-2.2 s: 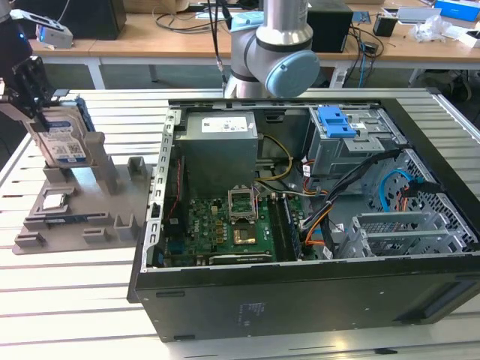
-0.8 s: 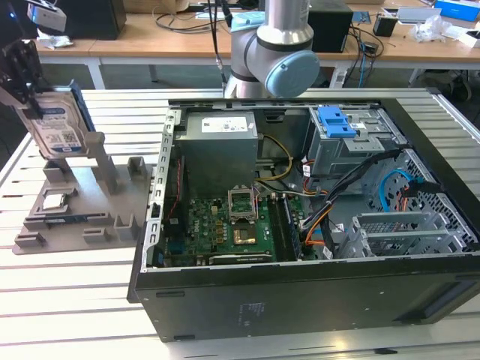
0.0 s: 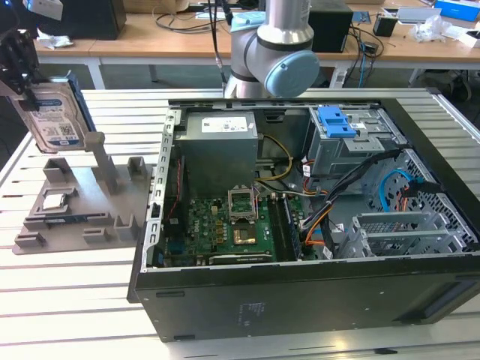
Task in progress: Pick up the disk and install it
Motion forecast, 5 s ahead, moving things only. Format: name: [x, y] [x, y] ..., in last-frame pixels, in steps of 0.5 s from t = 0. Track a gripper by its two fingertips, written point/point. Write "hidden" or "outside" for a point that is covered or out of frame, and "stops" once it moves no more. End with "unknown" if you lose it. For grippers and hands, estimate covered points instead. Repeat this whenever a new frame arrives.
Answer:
hard disk in blue caddy: [54, 115] [51, 108] [47, 99] [42, 87] [37, 75] [32, 63] [27, 52] [24, 45] [20, 37] [16, 29] [13, 22]
black robot gripper: [31, 110]/[35, 103] [27, 103]/[32, 96] [23, 94]/[27, 86] [17, 81]/[21, 73] [10, 68]/[15, 60] [4, 54]/[8, 48] [0, 47]/[5, 40] outside outside outside outside

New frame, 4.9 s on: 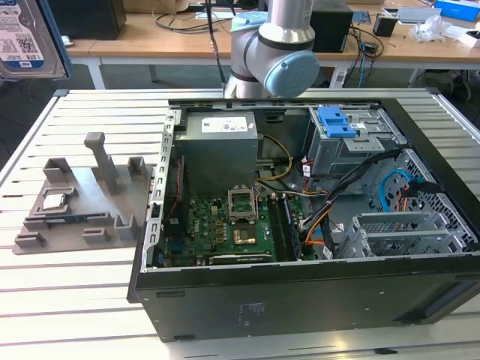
hard disk in blue caddy: [14, 24] [11, 15] [16, 15] [28, 15] [46, 15] [69, 15] [96, 15] [123, 15] [144, 15] [165, 15] [186, 14]
black robot gripper: outside outside outside outside [14, 2]/[20, 0] [39, 2]/[45, 0] [69, 2]/[73, 0] [98, 2]/[102, 0] [122, 2]/[125, 0] [145, 3]/[147, 0] [168, 3]/[170, 0]

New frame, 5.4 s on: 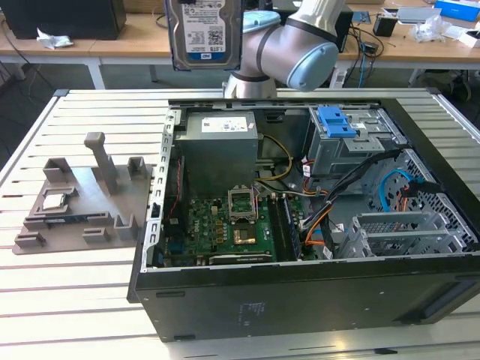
hard disk in blue caddy: [203, 14] [215, 16] [227, 18] [239, 20] [251, 22] [259, 24] [265, 27] [268, 28] [273, 32] [277, 40] [280, 47]
black robot gripper: [187, 3]/[188, 0] [199, 5]/[200, 1] [211, 6]/[212, 2] [224, 8]/[224, 3] [236, 10]/[236, 3] [244, 11]/[244, 5] [249, 13]/[249, 6] [253, 15]/[253, 8] [257, 19]/[256, 12] [259, 27]/[258, 19] [261, 33]/[260, 26]

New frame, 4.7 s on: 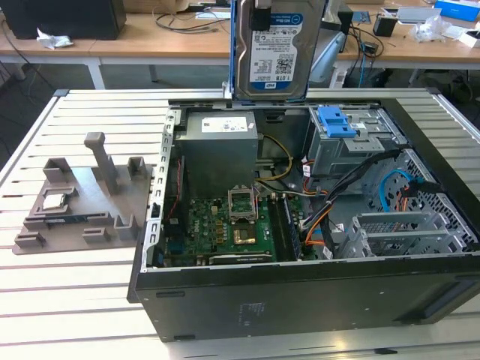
hard disk in blue caddy: [278, 43] [281, 49] [287, 55] [298, 62] [310, 69] [321, 76] [333, 83] [345, 92] [357, 101] [370, 111] [384, 120]
black robot gripper: [260, 30]/[259, 22] [262, 36]/[261, 28] [267, 42]/[266, 34] [279, 50]/[278, 42] [292, 59]/[290, 50] [304, 67]/[301, 58] [316, 75]/[313, 66] [328, 85]/[325, 75] [341, 95]/[337, 85] [353, 105]/[349, 94] [369, 114]/[364, 104]

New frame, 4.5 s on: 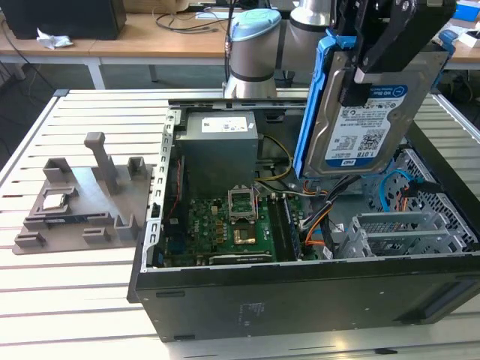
hard disk in blue caddy: [370, 111] [384, 120] [399, 129] [415, 137] [431, 145] [443, 156] [451, 164] [453, 166] [455, 169] [456, 171] [455, 172]
black robot gripper: [353, 105]/[349, 94] [369, 114]/[364, 104] [384, 124]/[379, 113] [401, 133]/[396, 121] [416, 140]/[410, 128] [430, 152]/[423, 140] [439, 161]/[432, 149] [441, 163]/[434, 151] [444, 165]/[437, 153] [446, 167]/[439, 155] [445, 169]/[438, 157]

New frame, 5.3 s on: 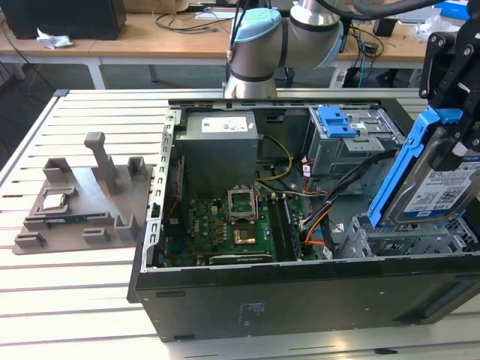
hard disk in blue caddy: [455, 173] [451, 176] [447, 178] [443, 178] [440, 179] [438, 180] [436, 181] [434, 182] [433, 184] [431, 187] [425, 193]
black robot gripper: [444, 169]/[437, 157] [440, 173]/[433, 161] [436, 175]/[429, 163] [432, 175]/[425, 164] [429, 176]/[422, 164] [425, 177]/[420, 165] [422, 178]/[417, 166] [420, 180]/[415, 168] [418, 183]/[412, 171] [415, 186]/[410, 174] [410, 193]/[405, 181]

